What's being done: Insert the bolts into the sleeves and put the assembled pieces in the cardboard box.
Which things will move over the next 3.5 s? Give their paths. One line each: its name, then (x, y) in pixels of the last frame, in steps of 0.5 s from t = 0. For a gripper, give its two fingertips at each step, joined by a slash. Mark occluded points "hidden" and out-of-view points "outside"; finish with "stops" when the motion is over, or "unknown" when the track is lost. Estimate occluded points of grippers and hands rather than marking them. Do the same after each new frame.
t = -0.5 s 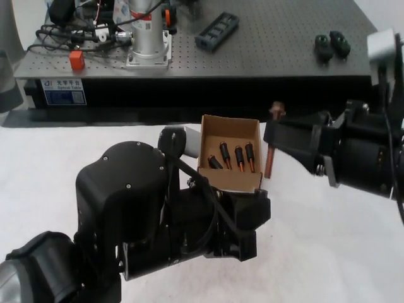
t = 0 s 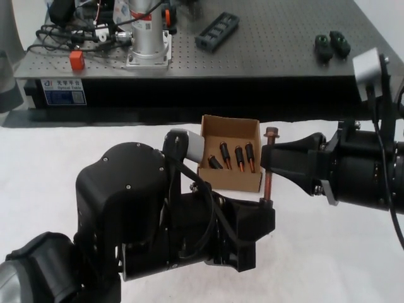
copper-colored bolt: (270, 165) (260, 186) (251, 207) (240, 180) (230, 153) (236, 157) stops
black sleeve: (264, 218) (258, 210) (252, 201) (241, 175) (229, 150) (235, 153) stops
left gripper: (273, 220)/(269, 212) (267, 211)/(262, 204) (261, 203)/(255, 196) (242, 177)/(244, 174) (224, 151)/(234, 151) (213, 126)/(223, 127) (166, 164)/(170, 161) (110, 218)/(107, 210)
right gripper: (261, 158)/(265, 154) (262, 170)/(265, 165) (263, 182)/(265, 176) (302, 216)/(304, 209) (341, 249)/(342, 242) (346, 245)/(347, 238) (343, 251)/(345, 245) (338, 261)/(340, 254)

